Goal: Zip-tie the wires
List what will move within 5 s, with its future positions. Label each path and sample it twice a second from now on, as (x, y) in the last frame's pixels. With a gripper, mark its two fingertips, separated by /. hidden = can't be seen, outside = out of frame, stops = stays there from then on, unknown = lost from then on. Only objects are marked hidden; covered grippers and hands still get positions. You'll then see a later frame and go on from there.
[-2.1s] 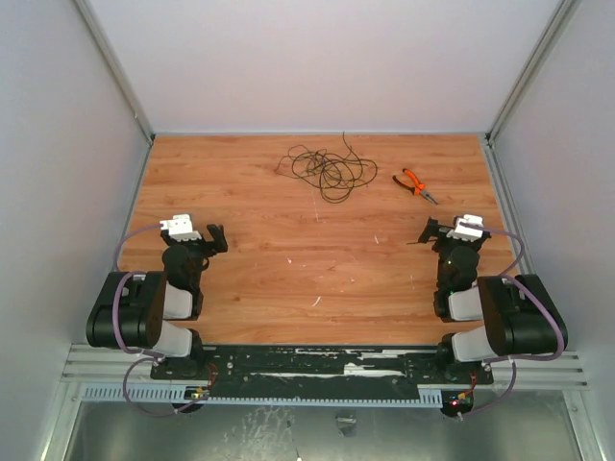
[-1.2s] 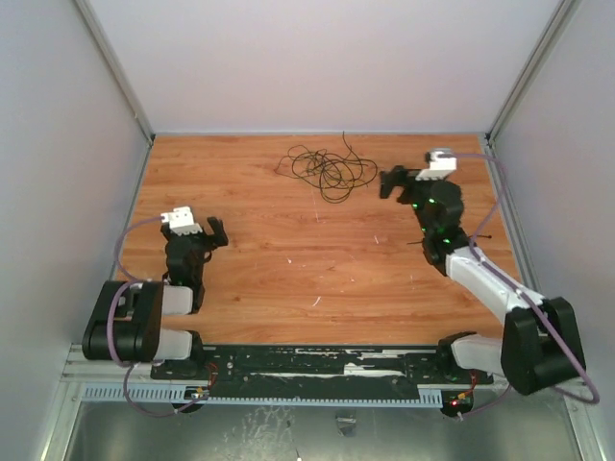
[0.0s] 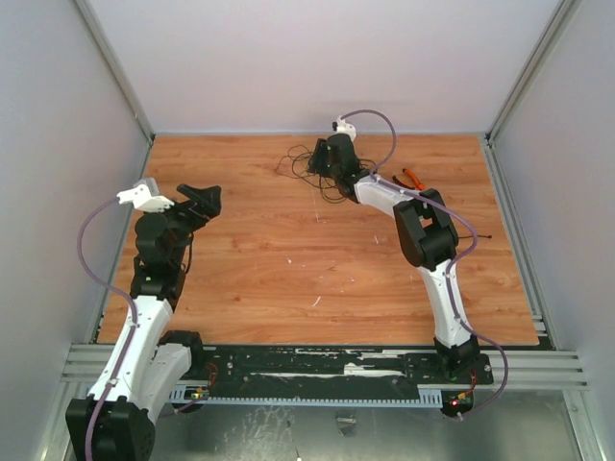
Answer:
long black wire: (333, 171) (333, 171) (329, 163) (325, 146) (329, 162) (341, 137) (337, 124) (322, 148) (314, 161) (319, 171) (332, 194)
thin kinked dark wire: (323, 169) (323, 169) (323, 169) (324, 168) (328, 182) (325, 179) (291, 166) (276, 171) (243, 177) (225, 180) (225, 180)
curly black wire: (333, 174) (333, 174) (330, 172) (330, 171) (333, 183) (332, 181) (295, 172) (281, 174) (249, 180) (228, 182) (228, 182)
thin brown wire: (306, 165) (306, 165) (307, 165) (313, 166) (320, 179) (315, 177) (281, 164) (262, 166) (228, 170) (209, 173) (208, 173)
thin yellow wire: (327, 171) (327, 171) (325, 170) (324, 169) (328, 182) (324, 177) (288, 165) (274, 167) (241, 174) (221, 177) (221, 177)
left gripper: (180, 185)/(220, 187) (182, 185)/(222, 188) (194, 161)/(237, 161) (275, 138)/(298, 150) (313, 130)/(334, 137) (308, 91)/(323, 96) (268, 93)/(280, 104) (226, 110)/(242, 135) (189, 124)/(205, 143) (188, 127)/(192, 130) (200, 153)/(203, 156)
right gripper: (310, 170)/(323, 175) (317, 171)/(321, 173) (315, 125)/(319, 127) (331, 41)/(333, 45) (344, 62)/(346, 65) (419, 74)/(421, 78) (479, 115)/(479, 120) (463, 169)/(464, 173) (487, 176)/(487, 180) (501, 181)/(502, 185) (514, 200)/(514, 204)

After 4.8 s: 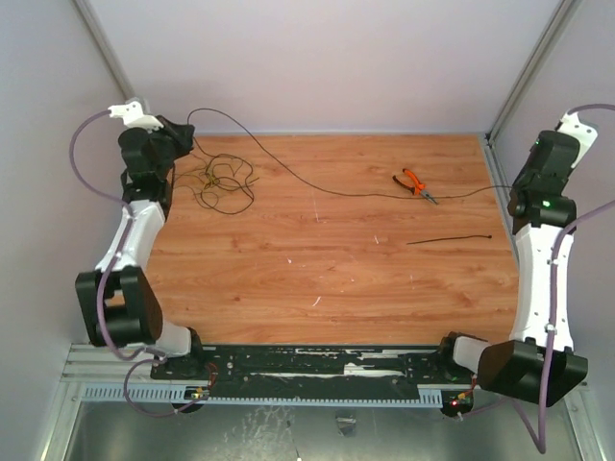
long black wire: (322, 173) (351, 233) (351, 248) (351, 261) (355, 265) (357, 268) stops
left gripper: (189, 125)/(193, 128) (221, 205)/(222, 209) (217, 225)/(219, 226) (214, 241)/(217, 241) (221, 248)/(224, 247) (223, 250)/(231, 250) (220, 249)/(238, 249) (219, 238)/(240, 236) (212, 161)/(233, 184) (221, 148)/(238, 165) (235, 152)/(247, 154)
right gripper: (511, 187)/(512, 191) (518, 225)/(519, 229) (516, 239)/(517, 243) (513, 249)/(516, 254) (510, 248)/(514, 254) (505, 221)/(518, 240) (487, 204)/(503, 221) (476, 195)/(493, 210) (453, 192)/(471, 205) (440, 193)/(459, 205) (428, 193)/(447, 205)

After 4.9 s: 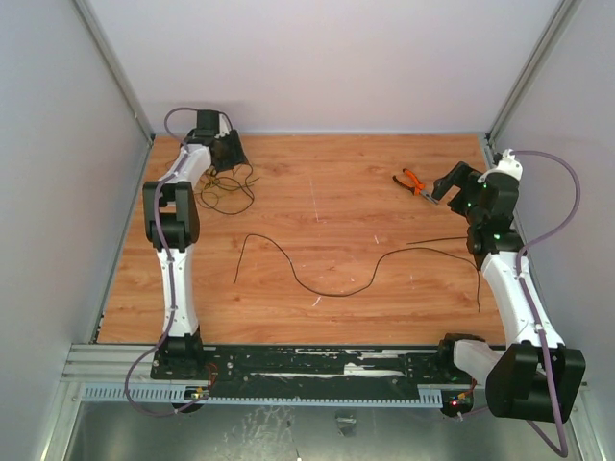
thin kinked dark wire: (225, 180) (244, 148) (264, 116) (275, 96) (282, 90) (282, 91) (284, 94) (284, 108) (267, 179) (274, 224) (290, 247)
curly black wire: (228, 182) (254, 171) (280, 159) (295, 161) stops
thin brown wire: (204, 172) (209, 171) (214, 170) stops
thin yellow wire: (221, 177) (244, 165) (267, 152) (277, 161) stops
left gripper: (234, 159)/(246, 161) (243, 111)/(252, 114) (253, 63)/(257, 67) (265, 36)/(267, 40) (276, 43)/(278, 47) (276, 39)/(278, 42) (273, 43)/(275, 47) (265, 61)/(267, 65) (232, 147)/(233, 151) (231, 196)/(231, 201) (230, 212)/(240, 223)
right gripper: (433, 196)/(453, 207) (396, 177)/(413, 193) (358, 159)/(373, 180) (322, 130)/(336, 154) (281, 136)/(303, 158) (284, 126)/(300, 147) (294, 134)/(303, 146) (306, 151)/(309, 155) (327, 212)/(331, 215) (348, 238)/(352, 240) (366, 249)/(370, 250)

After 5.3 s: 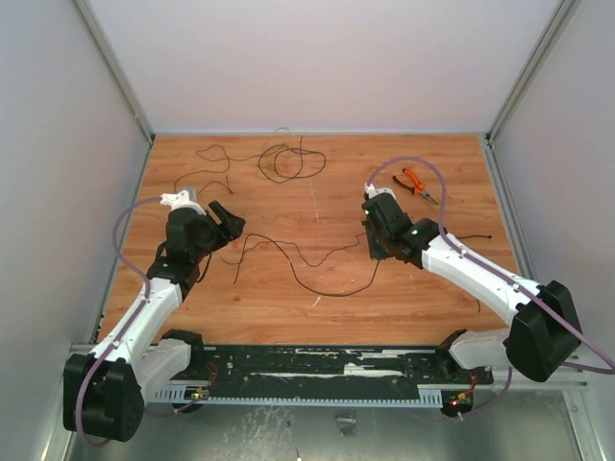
thin kinked dark wire: (300, 251) (310, 253) (318, 255) (320, 257) stops
curly black wire: (292, 162) (292, 162) (292, 162) (292, 162) (292, 162) (292, 162) (292, 162) (292, 162) (292, 162) (290, 164) (292, 146)
left gripper: (212, 202)/(244, 222) (215, 198)/(246, 220) (217, 194)/(249, 217) (219, 195)/(250, 217) (219, 191)/(250, 214) (210, 168)/(246, 190) (214, 170)/(250, 193) (217, 172)/(252, 196) (219, 174)/(253, 199) (220, 175)/(254, 200) (223, 159)/(264, 180)
right gripper: (373, 255)/(377, 257) (388, 266)/(392, 267) (400, 272)/(406, 273) (397, 270)/(411, 272) (382, 253)/(403, 256) (338, 193)/(355, 195) (300, 163)/(317, 166) (294, 171)/(310, 174) (293, 171)/(307, 175) (297, 171)/(300, 174) (295, 112)/(298, 115)

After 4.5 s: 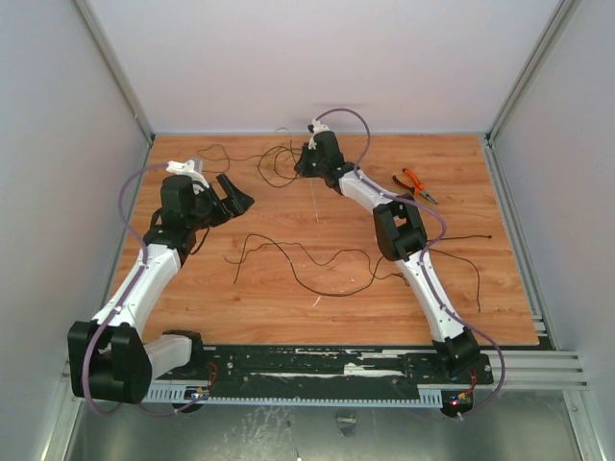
curly black wire: (289, 164) (292, 145) (295, 134) (300, 136) (306, 139) (355, 151) (404, 162) (408, 164) (403, 163) stops
thin yellow wire: (275, 158) (274, 166) (274, 171) (273, 174) stops
left gripper: (220, 175)/(254, 200) (223, 158)/(264, 179) (235, 143)/(276, 159) (260, 130)/(289, 141) (280, 117)/(301, 121) (256, 112)/(280, 116) (231, 107)/(257, 110) (247, 120)/(275, 130) (271, 135)/(300, 154) (295, 151)/(326, 178) (321, 162)/(354, 193)
right gripper: (297, 171)/(300, 174) (295, 109)/(297, 112) (297, 72)/(299, 76) (305, 75)/(307, 79) (320, 82)/(322, 86) (375, 106)/(377, 110) (430, 130)/(432, 134) (431, 127)/(433, 131) (422, 118)/(424, 122) (413, 110)/(415, 113) (416, 105)/(418, 108)

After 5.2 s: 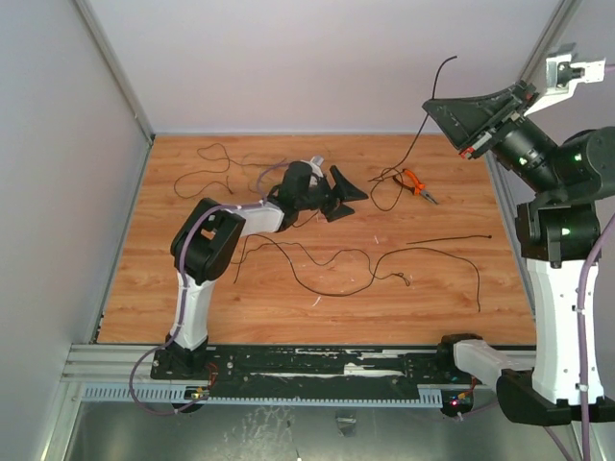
curly black wire: (402, 160) (402, 160) (402, 164) (402, 168) (398, 168) (373, 158) (333, 185) (336, 221) (346, 226) stops
left gripper: (333, 166)/(367, 197) (349, 173)/(384, 201) (358, 187)/(382, 206) (368, 201)/(379, 212) (368, 205)/(369, 208) (320, 172)/(320, 176) (257, 192)/(257, 196) (234, 232)/(234, 237) (213, 202)/(242, 216) (272, 172)/(279, 205) (293, 182)/(291, 215)
right gripper: (423, 104)/(425, 108) (421, 106)/(423, 109) (424, 105)/(426, 108) (427, 104)/(429, 107) (432, 106)/(434, 110) (440, 131)/(442, 135) (424, 176)/(426, 180) (431, 196)/(433, 200) (428, 201)/(430, 205) (428, 199)/(430, 203) (424, 196)/(426, 200)

